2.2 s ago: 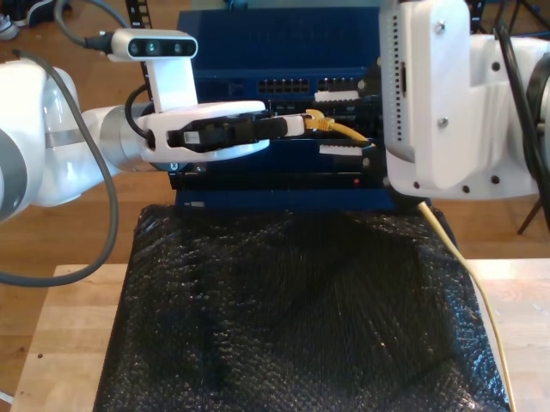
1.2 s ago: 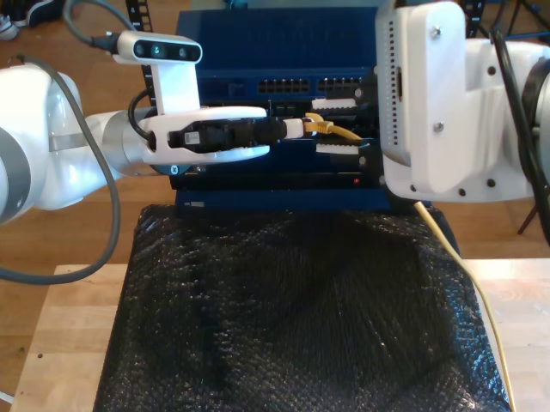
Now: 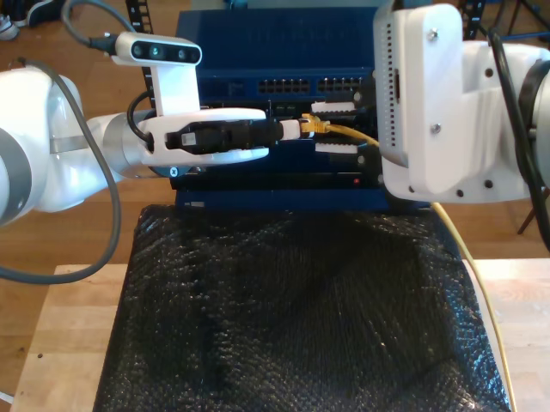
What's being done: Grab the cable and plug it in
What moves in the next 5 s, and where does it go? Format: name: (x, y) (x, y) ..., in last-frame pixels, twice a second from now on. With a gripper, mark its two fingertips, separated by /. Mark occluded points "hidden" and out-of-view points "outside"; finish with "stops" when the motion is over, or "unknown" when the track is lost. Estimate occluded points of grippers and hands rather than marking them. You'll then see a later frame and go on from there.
yellow ethernet cable: (450, 230) (448, 233) (450, 232) (462, 222) (461, 222) (460, 221) (472, 218) (483, 215) (514, 206) (516, 206) (511, 208)
robot's left gripper: (300, 137)/(293, 137) (300, 140)/(294, 140) (300, 140)/(293, 140) (300, 141)/(293, 141) (299, 142)/(290, 142) (311, 141)/(259, 142) (282, 112)/(247, 115) (207, 120)/(190, 127) (170, 169)/(167, 190) (105, 224)/(97, 261) (8, 282)/outside
robot's right gripper: (330, 142)/(328, 113) (324, 145)/(321, 116) (324, 145)/(321, 116) (322, 134)/(321, 122) (318, 138)/(317, 125) (317, 135)/(316, 123) (319, 122)/(319, 110) (371, 121)/(372, 111) (435, 156)/(436, 147) (440, 168)/(441, 161) (451, 184)/(452, 178)

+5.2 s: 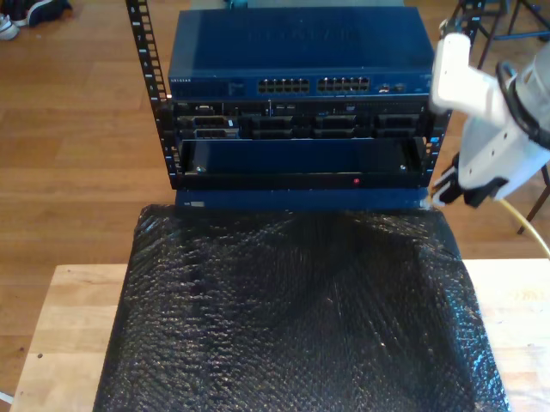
yellow ethernet cable: (509, 209) (505, 219) (501, 229) (497, 239) (497, 241) (499, 236) (504, 210) (490, 218) (480, 223) (480, 226) (479, 231)
robot's right gripper: (450, 196)/(451, 189) (449, 226)/(450, 220) (447, 235)/(448, 229) (445, 235)/(445, 229) (445, 239)/(446, 233) (446, 229)/(447, 223) (435, 157)/(436, 150) (413, 111)/(414, 104) (407, 104)/(408, 97) (407, 93)/(408, 86) (391, 110)/(391, 103)

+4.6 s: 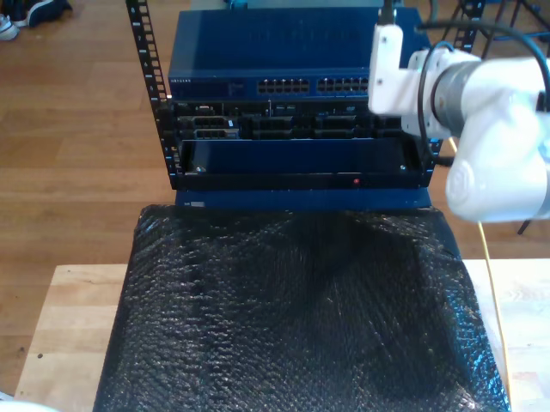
yellow ethernet cable: (480, 227) (478, 232) (475, 233) (477, 230) (479, 234) (480, 237) (479, 240) (475, 241) stops
robot's right gripper: (407, 97)/(408, 89) (392, 102)/(392, 95) (397, 89)/(397, 82) (398, 75)/(399, 69) (398, 80)/(399, 73) (399, 91)/(400, 85) (391, 89)/(392, 83) (395, 95)/(396, 89) (390, 100)/(391, 95) stops

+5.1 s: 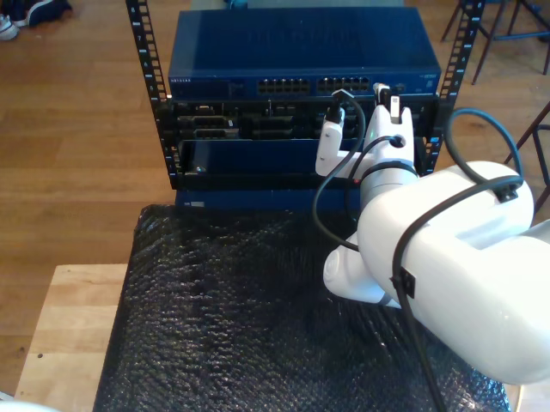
robot's right gripper: (386, 101)/(388, 96) (383, 97)/(384, 92) (381, 100)/(382, 95) (378, 100)/(379, 95) (372, 101)/(374, 96) (376, 100)/(377, 95) stops

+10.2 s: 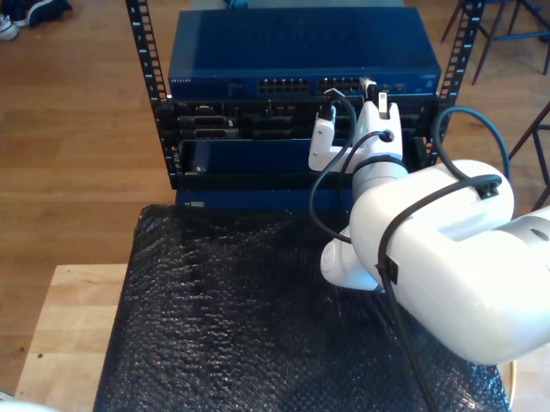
robot's right gripper: (373, 96)/(375, 91) (374, 96)/(375, 91) (372, 96)/(373, 91) (371, 95)/(372, 90) (371, 92)/(372, 87) (370, 93)/(371, 88) (371, 97)/(373, 87) (371, 98)/(375, 85) (372, 104)/(377, 83) (369, 122)/(376, 88) (386, 117)/(395, 77)

